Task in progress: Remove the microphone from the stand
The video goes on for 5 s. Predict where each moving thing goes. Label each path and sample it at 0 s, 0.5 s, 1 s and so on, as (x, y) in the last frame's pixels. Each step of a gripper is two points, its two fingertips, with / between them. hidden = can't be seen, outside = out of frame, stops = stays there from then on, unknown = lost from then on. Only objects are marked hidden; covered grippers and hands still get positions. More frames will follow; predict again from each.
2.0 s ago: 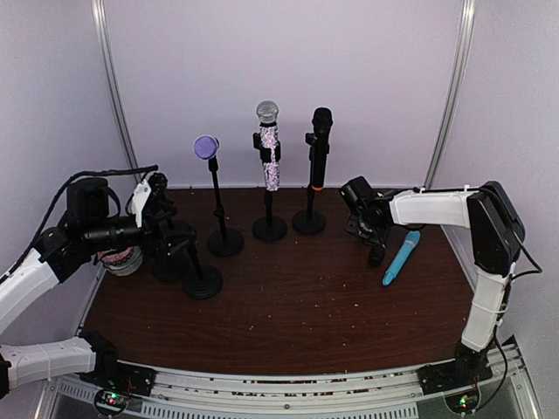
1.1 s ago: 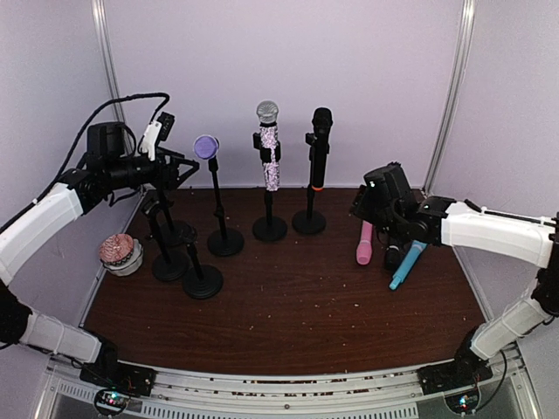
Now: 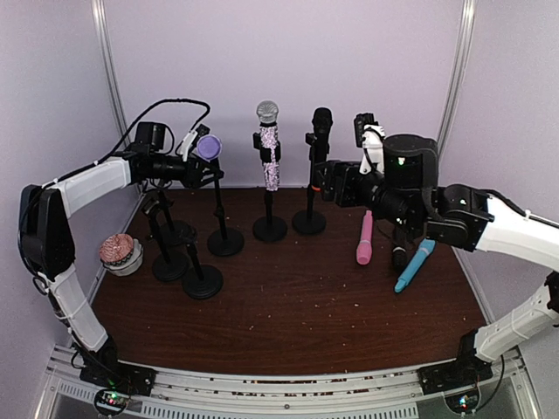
purple microphone: (209, 147) (211, 145) (236, 145) (260, 152) (284, 159) (289, 169) hidden hidden hidden (326, 177) (361, 185)
black microphone stand: (221, 209) (224, 211) (239, 227) (257, 231) (274, 236) (280, 239) (279, 239) (283, 242) (290, 245) (281, 235) (275, 229)
robot's left gripper: (217, 170)/(223, 175) (222, 167)/(225, 170) (243, 177)/(247, 180) (287, 176)/(292, 180) (291, 188)/(296, 192) (286, 192)/(292, 196) (285, 191)/(291, 197) (288, 194)/(293, 200) (297, 195)/(302, 201) (292, 188)/(297, 193) (272, 181)/(277, 184)
robot's right gripper: (315, 168)/(349, 168) (323, 173)/(352, 172) (316, 174)/(349, 170) (305, 180)/(348, 161) (283, 174)/(327, 153) (279, 176)/(313, 158) (283, 170)/(303, 159) (284, 180)/(304, 168) (296, 188)/(317, 174) (313, 189)/(337, 174) (356, 189)/(379, 179)

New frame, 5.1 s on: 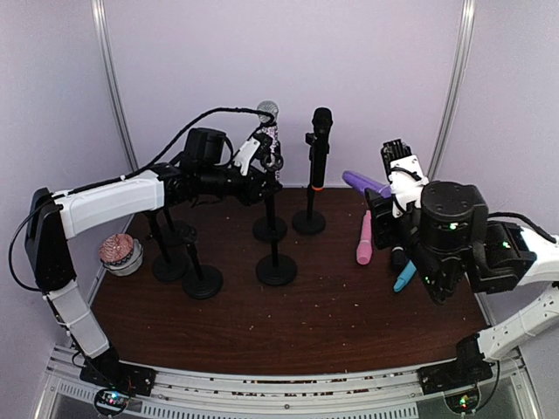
purple microphone: (371, 187) hidden hidden (378, 246) (373, 244) (365, 242) stops
black microphone stand: (273, 228) (279, 239) stops
pink microphone: (365, 239) (365, 239) (364, 239) (362, 238) (357, 237) (353, 236) hidden hidden (346, 233) stops
blue microphone: (415, 264) (415, 264) (415, 265) (417, 266) (422, 268) (430, 272) (438, 277) (444, 281) (449, 284) stops
robot's left gripper: (276, 184)/(281, 188) (275, 180)/(291, 201) (231, 171)/(246, 192) (201, 173)/(213, 199) (201, 176)/(212, 202) (192, 179)/(205, 203) (188, 180)/(201, 205) (188, 181)/(201, 206) (188, 182)/(200, 208) (188, 182)/(200, 209) (223, 188)/(232, 210)
robot's right gripper: (368, 191)/(390, 184) (385, 205)/(401, 201) (371, 221)/(384, 216) (370, 244)/(392, 239) (368, 232)/(403, 230) (342, 186)/(371, 196) (281, 242)/(298, 254) (265, 249)/(276, 261) (267, 248)/(274, 257) (268, 248)/(270, 252) (271, 251)/(273, 254)

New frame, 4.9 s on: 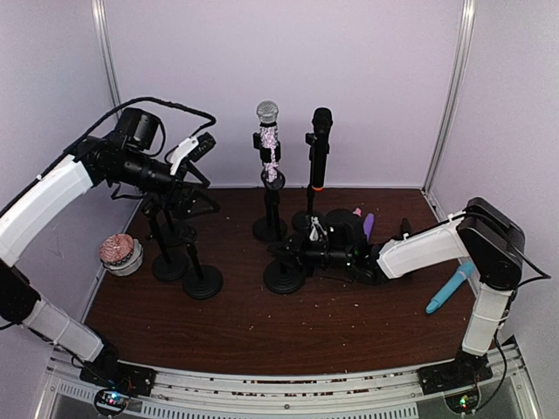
black microphone stand: (279, 238) (285, 239) (283, 239) (283, 239) (284, 239) (283, 239) (286, 240) (297, 242) (300, 245) stops
robot's left gripper: (209, 186)/(219, 209) (261, 199)/(266, 208) (275, 196)/(277, 200) (281, 203)/(283, 207) (285, 203)/(290, 208) (283, 202)/(288, 208) (285, 201)/(289, 206) (275, 209)/(279, 214) (265, 211)/(269, 217) (241, 206)/(246, 216) (229, 212)/(233, 224)
robot's right gripper: (270, 250)/(272, 253) (275, 252)/(278, 256) (274, 253)/(277, 257) (274, 256)/(278, 259) (277, 256)/(281, 259) (278, 257)/(283, 259) (283, 255)/(289, 257) (293, 266)/(315, 267) (295, 267)/(313, 269) (311, 258)/(322, 263) (302, 255)/(308, 259)

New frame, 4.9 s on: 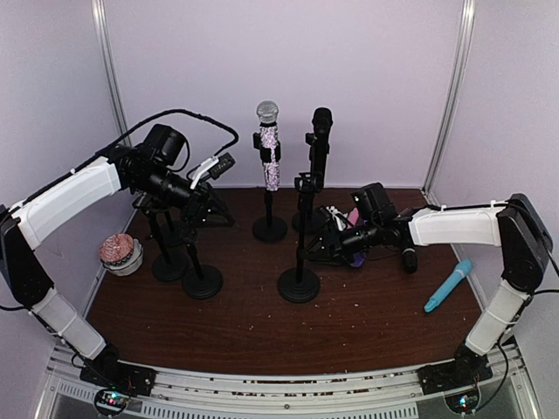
black microphone stand: (300, 245) (301, 246) (299, 245) (300, 241) (305, 235) (320, 224) (318, 223) stops
robot's right gripper: (302, 255)/(309, 260) (305, 258)/(307, 260) (303, 259)/(305, 260) (303, 254)/(307, 253) (309, 247)/(314, 244) (316, 247)/(336, 237) (326, 235)/(344, 231) (324, 242)/(334, 249) (328, 234)/(335, 236) (328, 233)/(332, 232) (325, 230)/(329, 229)

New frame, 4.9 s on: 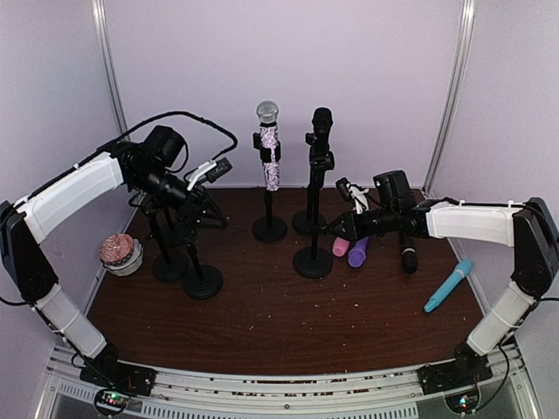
robot's right gripper: (326, 230)/(329, 229) (322, 233)/(329, 231) (321, 235)/(323, 234) (320, 236)/(323, 235) (326, 237)/(329, 235) (325, 237)/(327, 234) (327, 239)/(329, 234) (318, 239)/(334, 222) (332, 223)/(352, 223) (316, 237)/(324, 248) (317, 235)/(320, 241)

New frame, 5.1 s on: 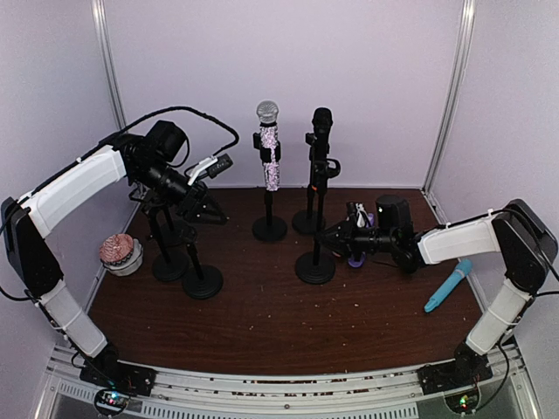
black microphone stand: (318, 230) (321, 228) (322, 230) (321, 235) (320, 247) (320, 247) (319, 247) (298, 244) (260, 239) (237, 232) (233, 230)
robot's left gripper: (222, 213)/(225, 222) (222, 213)/(225, 222) (222, 213)/(225, 222) (222, 212)/(225, 221) (221, 212)/(225, 221) (216, 208)/(222, 219) (193, 194)/(202, 206) (187, 193)/(197, 205) (182, 191)/(193, 203) (174, 192)/(186, 205) (169, 199)/(183, 213)
robot's right gripper: (318, 237)/(320, 240) (321, 238)/(324, 240) (322, 241)/(326, 242) (322, 244)/(329, 243) (324, 233)/(355, 229) (319, 208)/(349, 202) (320, 222)/(336, 215) (309, 220)/(321, 214) (252, 215)/(264, 209) (226, 204)/(238, 199) (210, 196)/(241, 182)

